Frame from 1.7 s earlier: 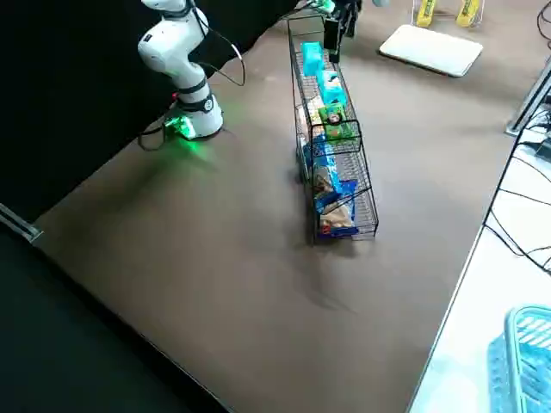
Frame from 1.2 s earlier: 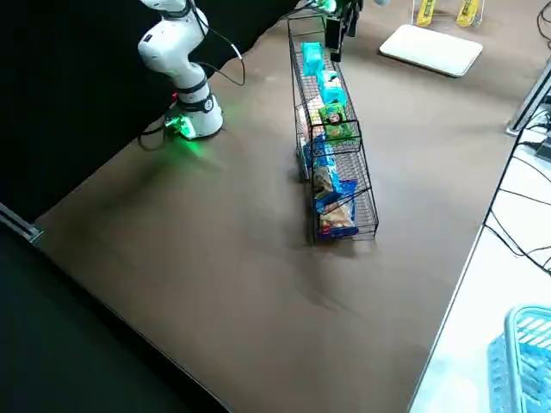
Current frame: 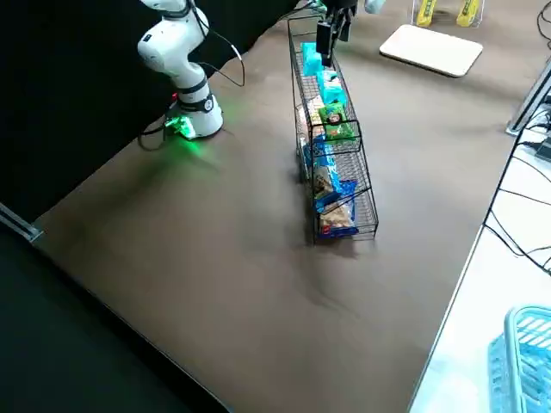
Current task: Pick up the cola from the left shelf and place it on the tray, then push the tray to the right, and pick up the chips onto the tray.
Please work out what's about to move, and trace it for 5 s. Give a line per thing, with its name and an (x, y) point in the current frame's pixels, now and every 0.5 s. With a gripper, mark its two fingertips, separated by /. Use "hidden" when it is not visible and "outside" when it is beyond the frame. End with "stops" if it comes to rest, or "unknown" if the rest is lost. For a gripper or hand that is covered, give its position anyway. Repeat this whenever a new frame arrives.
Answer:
red cola bottle: hidden hidden hidden hidden hidden (446, 4) (444, 11) (441, 24) (440, 28) stops
teal chips bag: (331, 89) (331, 89) (331, 89) (331, 88) (330, 86) (329, 84) (328, 82) (327, 81) (325, 78) (324, 73) (327, 57)
left gripper: (326, 65)/(343, 40) (326, 77)/(341, 51) (326, 88)/(340, 63) (325, 97)/(339, 72) (326, 96)/(336, 76) (326, 96)/(334, 81) (327, 95)/(333, 82) (328, 93)/(334, 82) (328, 89)/(333, 79) (326, 83)/(331, 74) (330, 66)/(335, 56)

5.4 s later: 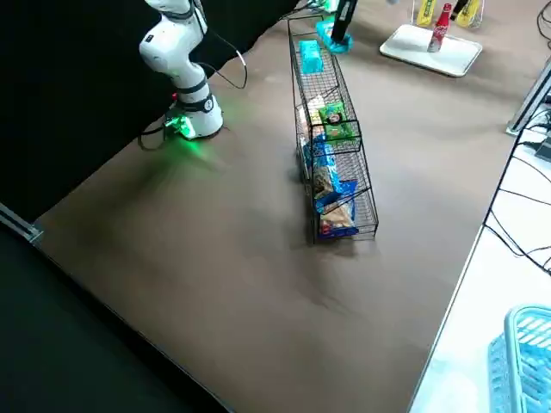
red cola bottle: (440, 28) (440, 28) (441, 28) (441, 30) (436, 35) (415, 52) (397, 64) (388, 69) stops
white rectangular tray: (430, 50) (430, 50) (431, 50) (431, 51) (427, 56) (406, 74) (389, 87) (381, 91) stops
teal chips bag: (333, 36) (353, 15) (369, 23) (381, 38) (385, 55) (391, 68) (391, 83) (385, 95) (380, 100) stops
left gripper: (336, 43)/(341, 34) (356, 22)/(360, 13) (371, 28)/(375, 20) (382, 43)/(387, 35) (387, 59)/(392, 50) (389, 74)/(394, 65) (388, 88)/(393, 80) (382, 100)/(388, 92) (378, 102)/(385, 92) (382, 96)/(390, 82) (386, 91)/(396, 72)
right gripper: (451, 19)/(455, 20) (443, 30)/(447, 31) (441, 33)/(444, 34) (439, 35)/(442, 36) (435, 41)/(438, 42) (417, 57)/(420, 59) (404, 68)/(408, 70) (412, 65)/(415, 66) (428, 56)/(431, 57) outside outside

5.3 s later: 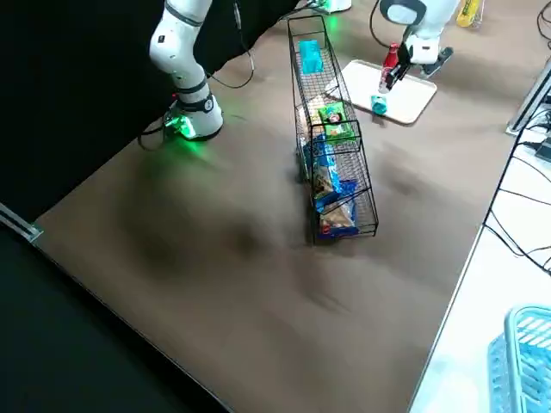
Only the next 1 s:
left gripper: (388, 88)/(399, 67) (368, 63)/(382, 44) (356, 48)/(371, 30)

